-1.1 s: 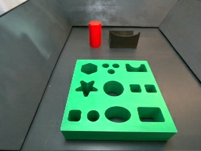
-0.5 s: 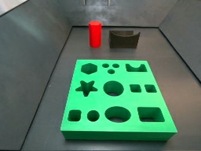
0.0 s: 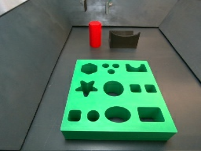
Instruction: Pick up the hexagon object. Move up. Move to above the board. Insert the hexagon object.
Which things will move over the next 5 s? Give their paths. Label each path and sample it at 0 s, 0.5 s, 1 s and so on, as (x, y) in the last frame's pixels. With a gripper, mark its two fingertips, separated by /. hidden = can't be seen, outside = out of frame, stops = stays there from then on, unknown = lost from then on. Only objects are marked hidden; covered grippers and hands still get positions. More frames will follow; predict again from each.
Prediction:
red hexagonal prism: (95, 34) (95, 34) (95, 34) (95, 35) (95, 35) (94, 34) (94, 28) (98, 16) (105, 3) (106, 0) (103, 0)
gripper: (107, 13)/(87, 12) (106, 19)/(88, 16) (106, 26)/(89, 23) (102, 33)/(92, 31) (100, 33)/(93, 31) (99, 34)/(92, 32) (99, 27)/(92, 25) (105, 14)/(96, 13) outside outside outside

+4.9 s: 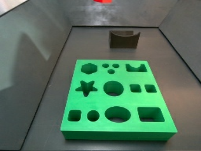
red hexagonal prism: (103, 0) hidden (102, 0) (98, 1) (94, 11) (93, 26) (92, 40) (90, 50) (85, 57) (80, 63) (77, 67)
green board with shaped holes: (116, 97) (116, 97) (116, 97) (116, 97) (116, 97) (116, 97) (116, 97) (115, 98) (112, 100) (108, 102) (106, 103)
gripper: outside outside outside outside (104, 2)/(87, 1) (102, 23)/(87, 22) (100, 38)/(86, 37) (99, 47)/(85, 47) (97, 51)/(84, 51) (93, 59)/(80, 58) (83, 65)/(70, 65)

